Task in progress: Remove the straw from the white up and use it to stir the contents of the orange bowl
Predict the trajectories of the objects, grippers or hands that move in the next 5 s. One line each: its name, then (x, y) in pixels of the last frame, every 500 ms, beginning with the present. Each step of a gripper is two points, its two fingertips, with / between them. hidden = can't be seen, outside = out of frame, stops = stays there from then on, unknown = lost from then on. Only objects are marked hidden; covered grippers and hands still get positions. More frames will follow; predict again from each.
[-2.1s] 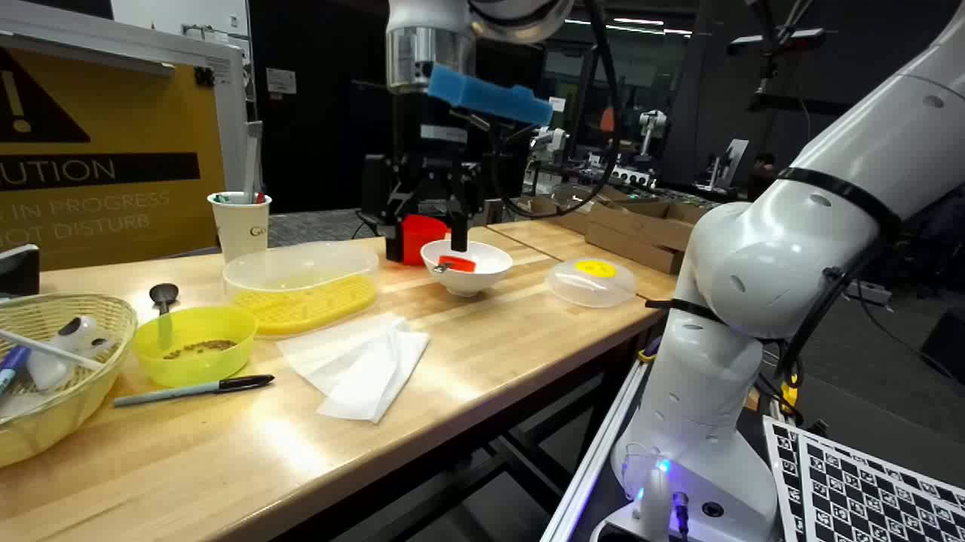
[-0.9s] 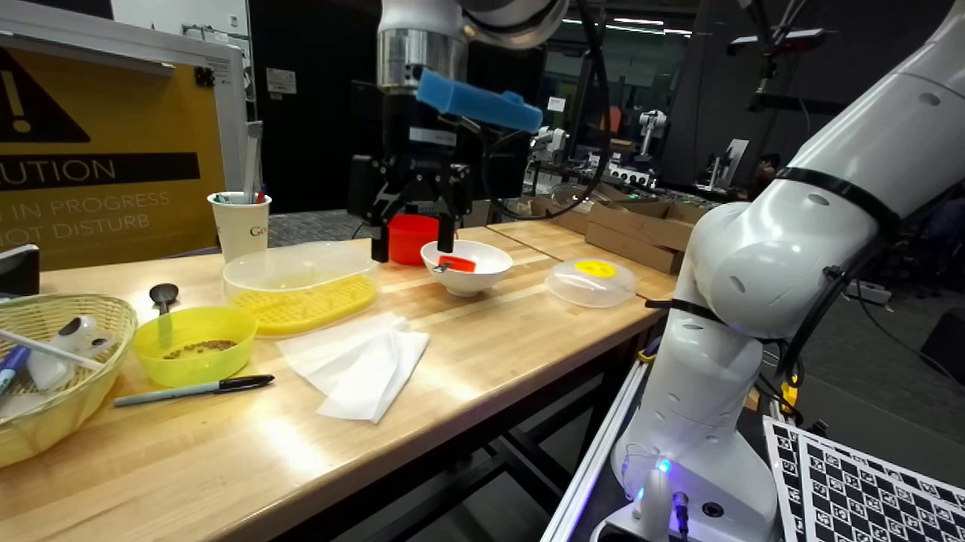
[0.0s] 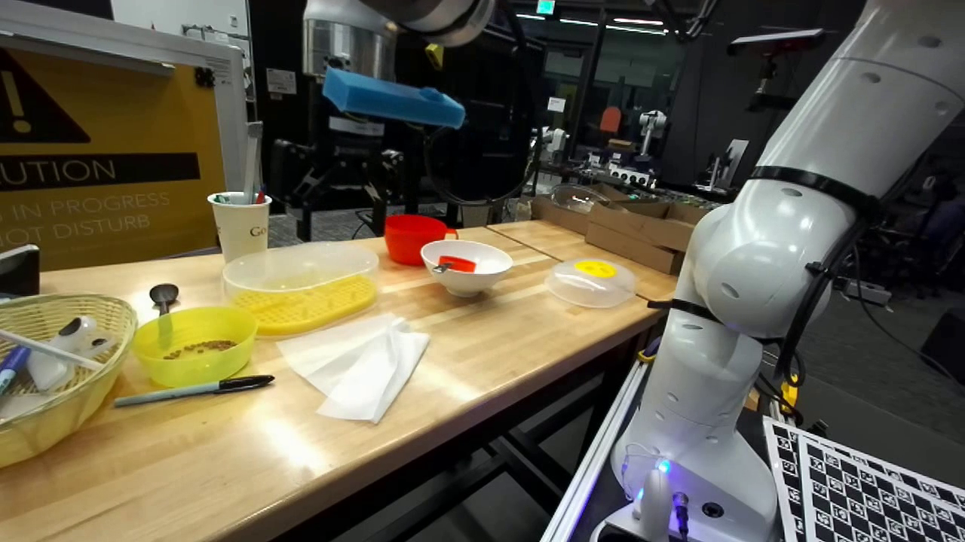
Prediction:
gripper: (375, 234)/(308, 240) (336, 205)/(263, 204) (321, 180)/(249, 172) (319, 167)/(248, 155) (306, 145)/(233, 129) (305, 145)/(233, 129) (304, 146)/(232, 129) (286, 141)/(212, 120) (275, 136)/(203, 115) (288, 128)/(219, 108) (272, 145)/(201, 129)

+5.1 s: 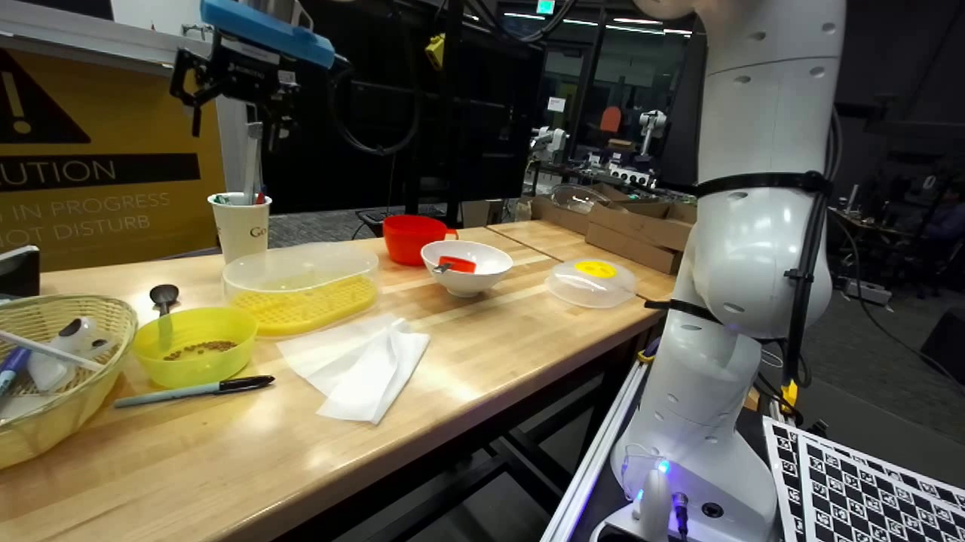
white wrapped straw: (249, 190) (249, 190) (249, 190) (249, 190) (243, 190) (240, 187) (239, 177) (234, 142) (258, 134) (283, 127) (309, 120)
gripper: (270, 149)/(199, 134) (267, 145)/(199, 130) (265, 138)/(199, 123) (266, 146)/(204, 132) (248, 146)/(223, 140) (240, 142)/(236, 141) (237, 133)/(235, 132) (236, 96)/(233, 95) (249, 50)/(246, 49) (274, 42)/(272, 41) (313, 70)/(311, 69)

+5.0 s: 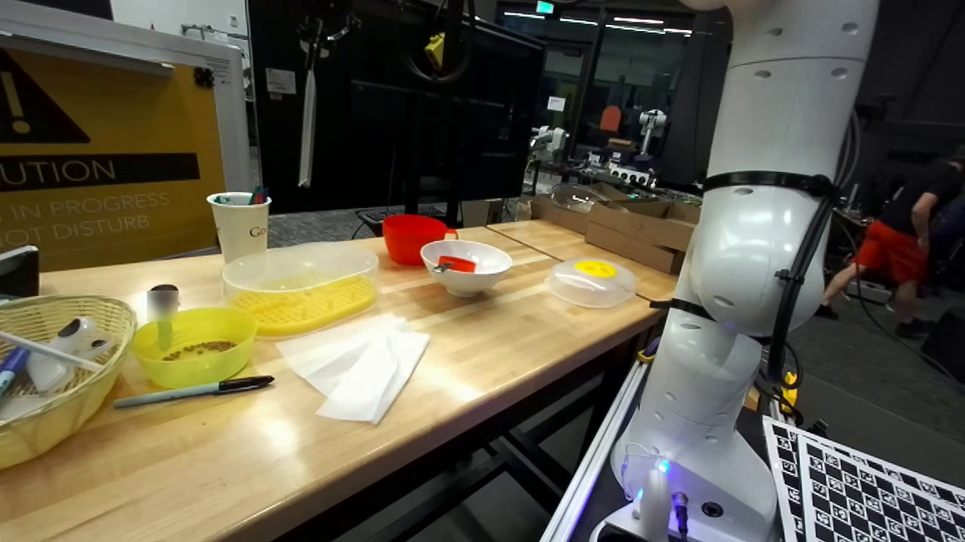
white wrapped straw: (309, 120) (309, 139) (308, 157) (310, 175) (341, 181) (363, 178) (380, 175) (390, 170) (397, 171) (405, 170) (410, 165)
gripper: (313, 70)/(311, 69) (326, 89)/(324, 88) (306, 103)/(303, 102) (318, 113)/(316, 112) (352, 126)/(350, 125) (372, 129)/(371, 129) (391, 128)/(389, 127) (401, 125)/(399, 125) (406, 131)/(404, 131) (418, 129)/(417, 129) (419, 121)/(418, 120)

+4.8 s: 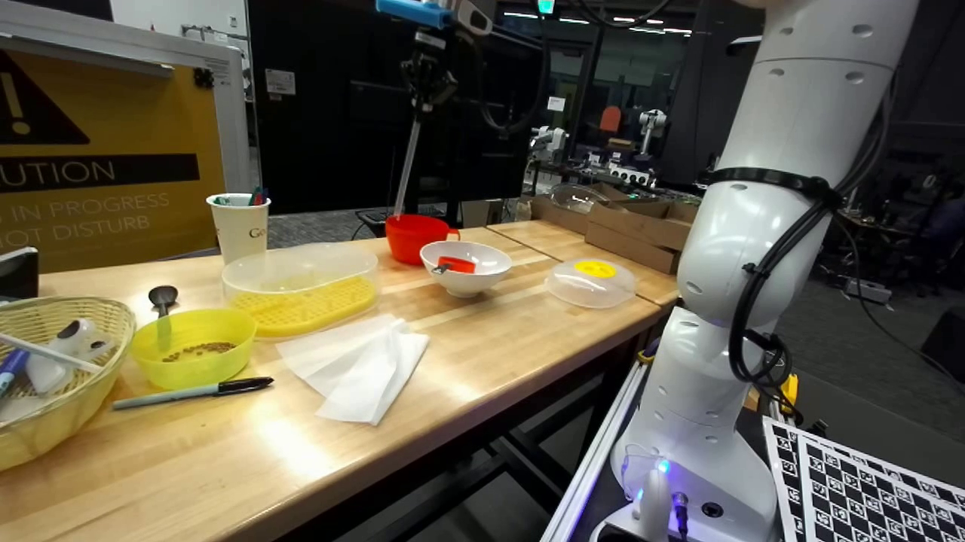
white wrapped straw: (409, 164) (411, 167) (422, 176) (422, 185) (419, 188) (416, 192) (416, 196) (425, 201) (410, 194) (395, 186) (403, 198)
gripper: (419, 121)/(418, 121) (421, 125)/(420, 125) (433, 133)/(432, 133) (434, 142)/(433, 141) (420, 154)/(418, 154) (413, 156)/(412, 156) (423, 159)/(422, 159) (432, 164)/(431, 163) (425, 153)/(424, 153) (403, 136)/(402, 136) (403, 151)/(402, 151)

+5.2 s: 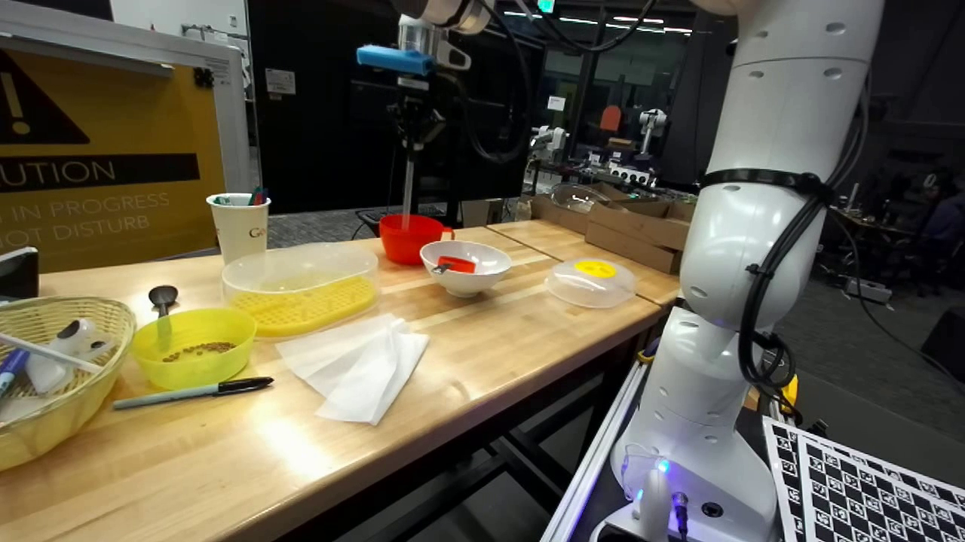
white wrapped straw: (407, 203) (424, 210) (427, 209) (421, 207) (409, 203) (397, 200) (410, 202) (418, 203) (425, 205) (419, 206) (396, 206)
gripper: (412, 161)/(411, 161) (433, 175)/(432, 175) (434, 174)/(433, 174) (424, 172)/(423, 172) (404, 164)/(403, 164) (400, 162)/(399, 162) (415, 166)/(414, 166) (428, 169)/(427, 169) (436, 173)/(435, 172) (432, 173)/(431, 173) (400, 163)/(398, 162)

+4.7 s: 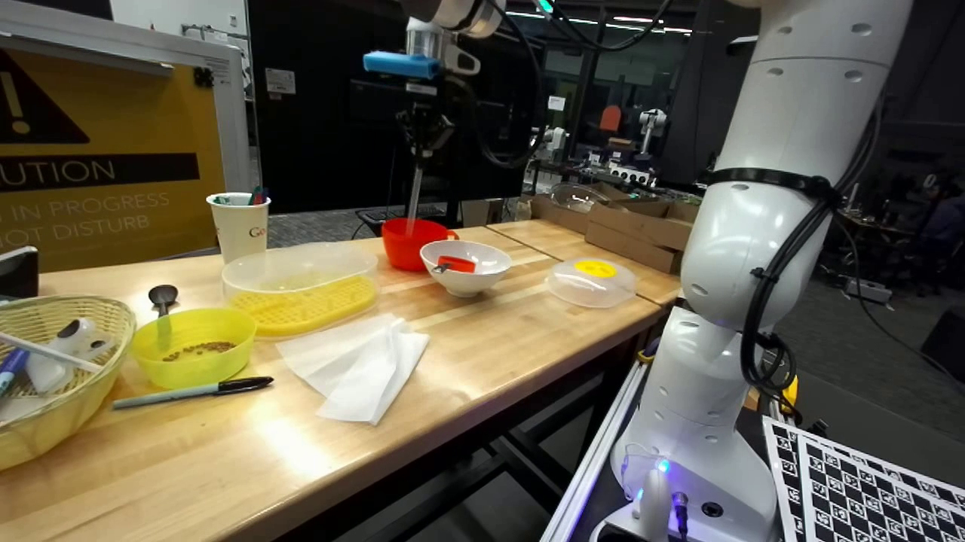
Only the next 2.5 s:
white wrapped straw: (413, 206) (388, 206) (386, 211) (396, 224) stops
gripper: (422, 169)/(421, 169) (393, 163)/(392, 163) (390, 166)/(388, 166) (401, 163)/(382, 158) (411, 140)/(375, 128) (411, 134)/(373, 120)

